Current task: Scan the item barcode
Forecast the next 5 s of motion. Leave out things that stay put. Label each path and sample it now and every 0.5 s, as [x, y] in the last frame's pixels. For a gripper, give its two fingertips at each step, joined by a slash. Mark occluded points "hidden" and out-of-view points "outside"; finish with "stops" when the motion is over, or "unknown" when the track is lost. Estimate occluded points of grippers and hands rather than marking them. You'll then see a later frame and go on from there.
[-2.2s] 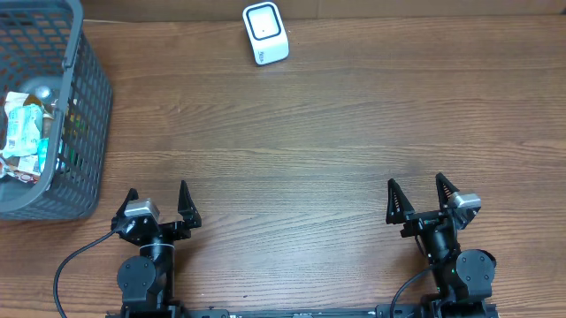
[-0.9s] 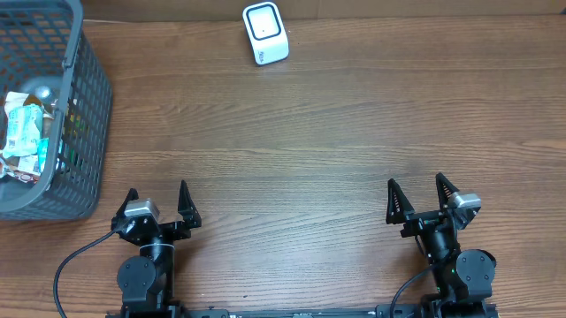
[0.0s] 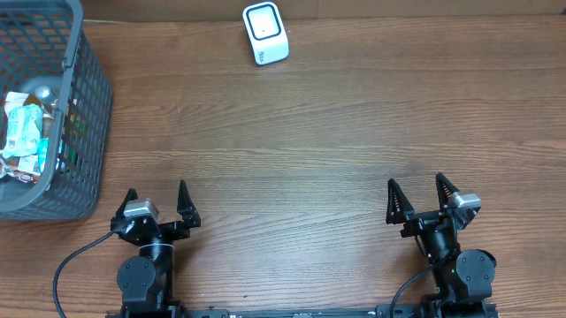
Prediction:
robot's left gripper: [136, 191]/[182, 183] [135, 191]/[181, 182] [131, 187]/[178, 179] [109, 169]/[171, 175] [120, 108]/[188, 134] [145, 78]/[200, 87] [105, 83]/[165, 76] [44, 77]/[110, 58] [8, 97]/[64, 68] outside/[18, 102] [19, 161]/[61, 134]

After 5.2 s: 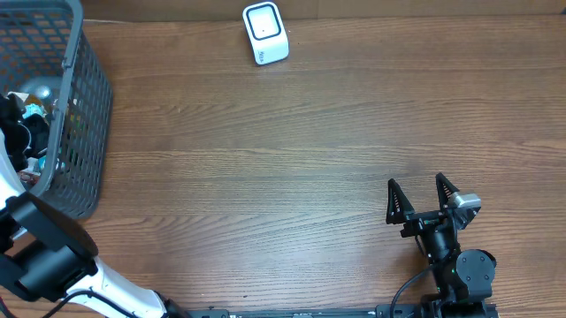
small teal tissue pack: [42, 154] hidden hidden hidden hidden [207, 183] [294, 168] [329, 163] stops
jar with green lid: hidden hidden hidden hidden hidden hidden [294, 112] hidden [374, 148] hidden hidden
robot's left gripper: [32, 165]/[73, 141] [49, 172]/[86, 150] [58, 168]/[81, 155] [30, 149]/[55, 134] outside [142, 73]/[177, 71] [253, 102]/[283, 105] [318, 107]/[345, 110] [360, 125]/[385, 131] [371, 152]/[395, 163] [369, 158]/[393, 170]

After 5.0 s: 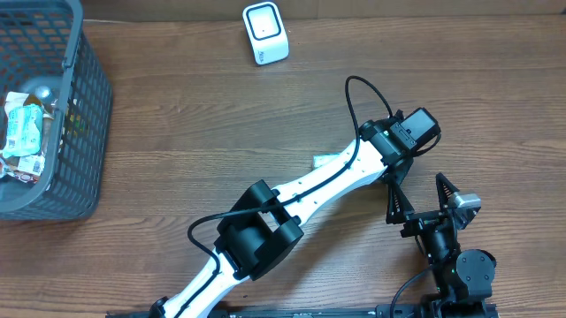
small teal tissue pack: [329, 163] [329, 163] hidden [329, 163] [329, 163] [331, 163] [333, 164] [329, 163] [324, 163] [317, 159] [315, 158]
robot's left gripper: [369, 158]/[393, 170] [361, 163]/[387, 177] [362, 139]/[398, 164] [309, 102]/[340, 134] [303, 141]/[325, 170] [315, 164]/[324, 180] [314, 177]/[327, 187] [317, 168]/[339, 178] [313, 161]/[330, 169] [298, 149]/[322, 159] [307, 135]/[327, 143]

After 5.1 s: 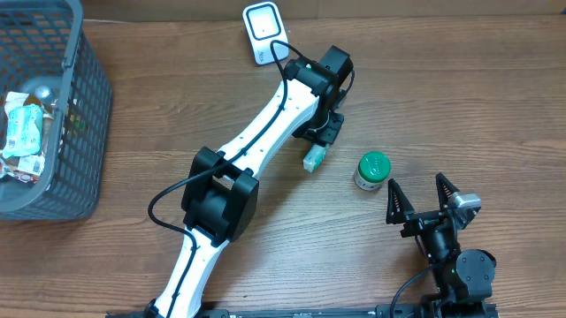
small teal tissue pack: [315, 158] [315, 158] [315, 158] [301, 151] [301, 151] [303, 152] [304, 151] [306, 151] [306, 150] [310, 134] [320, 140]
robot's left gripper: [319, 142]/[323, 143] [327, 154]/[327, 154] [324, 159]/[324, 159] [308, 148]/[308, 148] [307, 144]/[317, 148] [304, 143]/[315, 148] [302, 147]/[314, 153] [301, 148]/[314, 153] [305, 149]/[306, 149] [312, 134]/[312, 134] [320, 135]/[320, 135]

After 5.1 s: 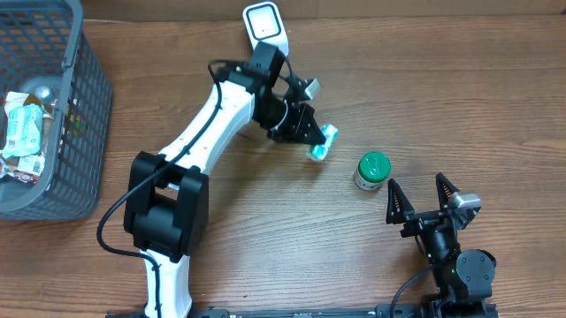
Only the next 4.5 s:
small teal tissue pack: [323, 142] [331, 171] [341, 179] stops
robot's left gripper: [323, 141]/[323, 141] [326, 173]/[326, 173] [342, 180]/[343, 180] [341, 174]/[350, 169] [332, 173]/[354, 162] [329, 161]/[354, 154] [266, 84]/[314, 87] [24, 15]/outside [1, 82]/[47, 53] [28, 109]/[71, 88]

